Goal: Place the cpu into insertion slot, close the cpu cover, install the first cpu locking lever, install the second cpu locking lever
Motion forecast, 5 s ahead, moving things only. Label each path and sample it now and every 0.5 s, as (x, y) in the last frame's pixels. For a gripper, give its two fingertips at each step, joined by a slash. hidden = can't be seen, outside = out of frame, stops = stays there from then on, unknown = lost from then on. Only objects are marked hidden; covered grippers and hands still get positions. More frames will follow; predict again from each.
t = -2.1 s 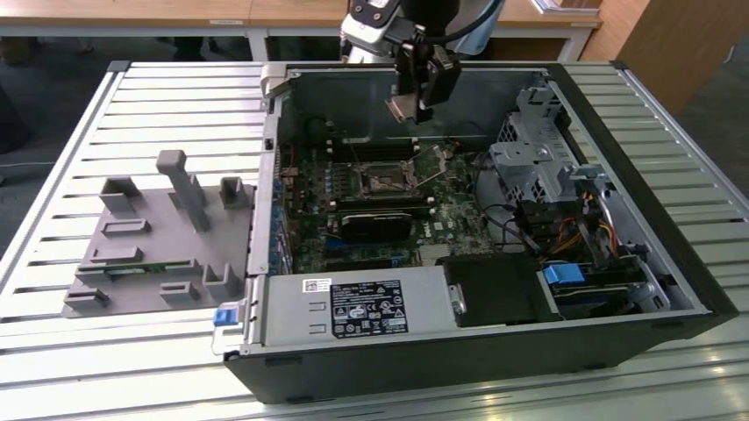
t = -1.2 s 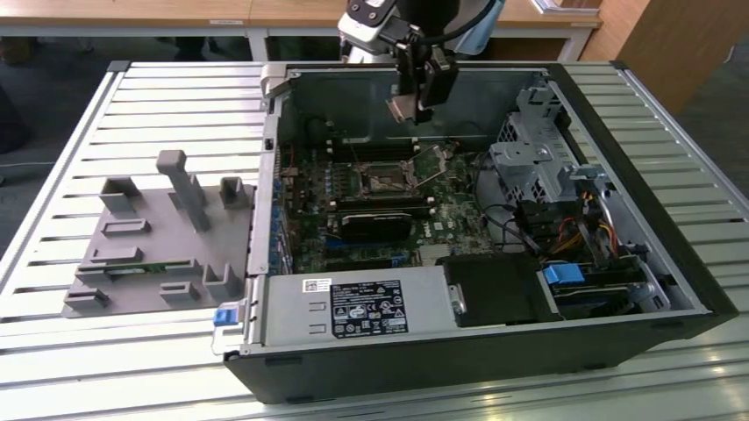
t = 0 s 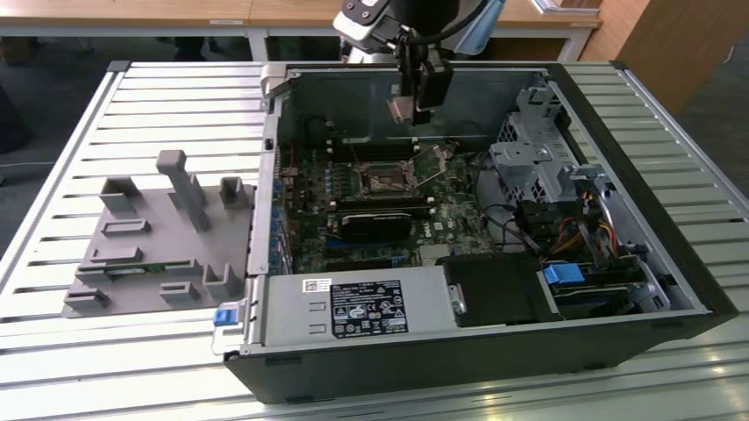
square silver CPU: (406, 109) (406, 111) (406, 114) (405, 117) (405, 117) (405, 118) (404, 121) (403, 125) (401, 129) (398, 133) (397, 137)
gripper: (423, 143)/(412, 120) (422, 145)/(412, 121) (421, 150)/(412, 126) (421, 152)/(411, 128) (421, 152)/(411, 129) (421, 153)/(411, 129) (420, 156)/(411, 132) (419, 160)/(410, 136) (416, 164)/(407, 140) (414, 167)/(406, 144) (413, 171)/(405, 147)

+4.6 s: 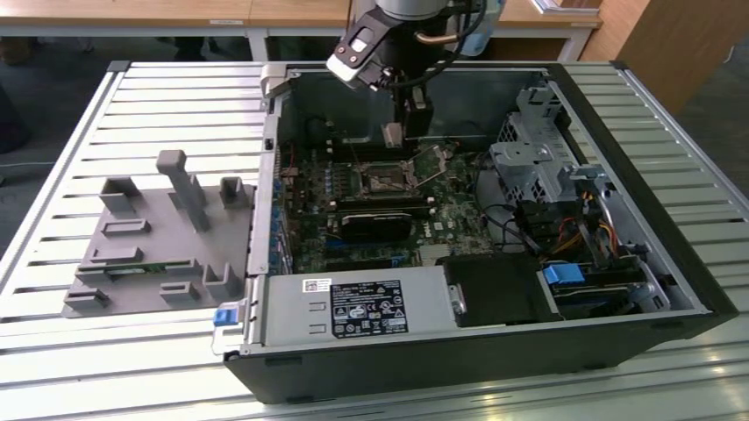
square silver CPU: (398, 133) (396, 138) (394, 140) (392, 143) (390, 145) (390, 147) (390, 149) (389, 151) (389, 154) stops
gripper: (414, 168)/(406, 144) (412, 171)/(404, 148) (409, 174)/(402, 151) (406, 175)/(399, 152) (404, 178)/(398, 156) (404, 180)/(398, 157) (403, 181)/(397, 159) (402, 184)/(396, 162) (402, 188)/(396, 166) stops

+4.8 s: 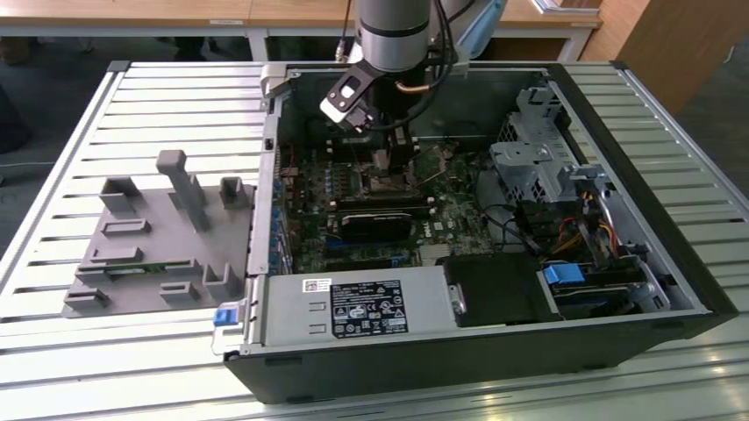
square silver CPU: (387, 158) (387, 159) (386, 160) (385, 161) (385, 163) (385, 165) (385, 168) (385, 171) stops
gripper: (401, 191)/(395, 169) (400, 191)/(394, 169) (399, 192)/(393, 170) (398, 193)/(392, 171) (398, 195)/(392, 173) (398, 197)/(392, 175) (398, 201)/(393, 179) stops

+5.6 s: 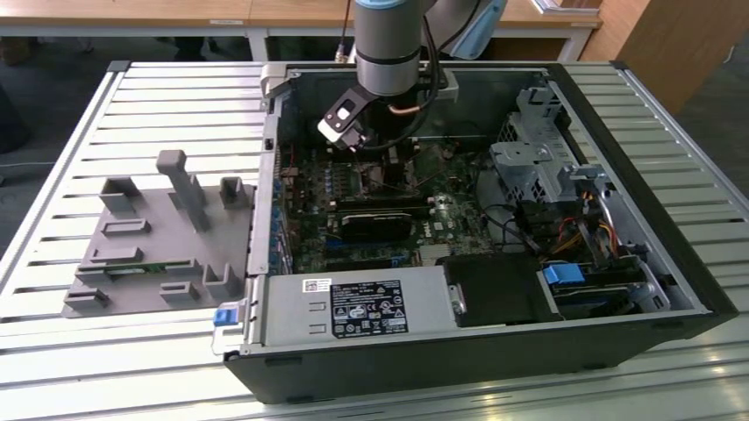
gripper: (396, 207)/(392, 185) (396, 207)/(391, 186) (396, 208)/(391, 187) (396, 208)/(391, 187) (396, 209)/(391, 185) (397, 209)/(391, 185) (397, 208)/(391, 184) (395, 203)/(392, 186) (394, 199)/(392, 188) (394, 194)/(393, 189) (393, 191)/(393, 191)

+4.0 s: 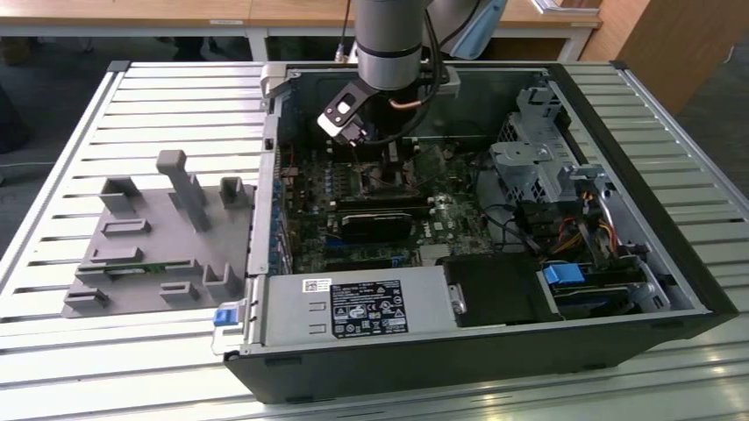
gripper: (394, 199)/(392, 188) (394, 194)/(393, 189) (393, 191)/(393, 191) (393, 191)/(393, 190) (393, 189)/(393, 189) (393, 187)/(393, 187) (394, 184)/(394, 184) (394, 179)/(394, 179) (394, 172)/(394, 171) stops

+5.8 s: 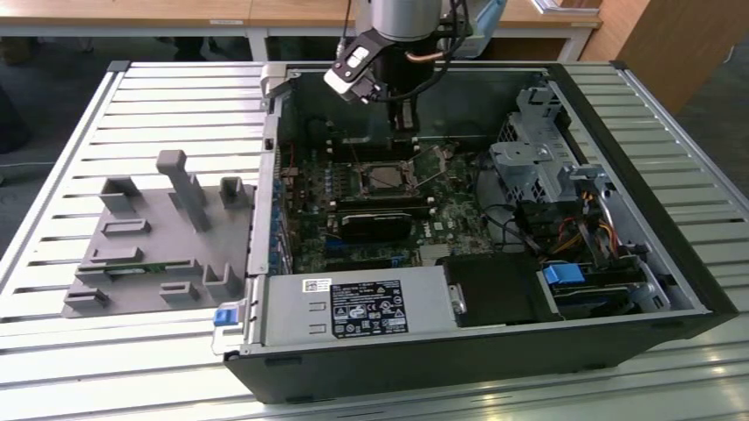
gripper: (403, 168)/(402, 168) (416, 167)/(416, 167) (421, 168)/(421, 167) (425, 168)/(425, 168) (432, 167)/(432, 167) (437, 167)/(437, 167) (442, 167)/(442, 167) (448, 167)/(448, 167) (450, 167)/(450, 167) stops

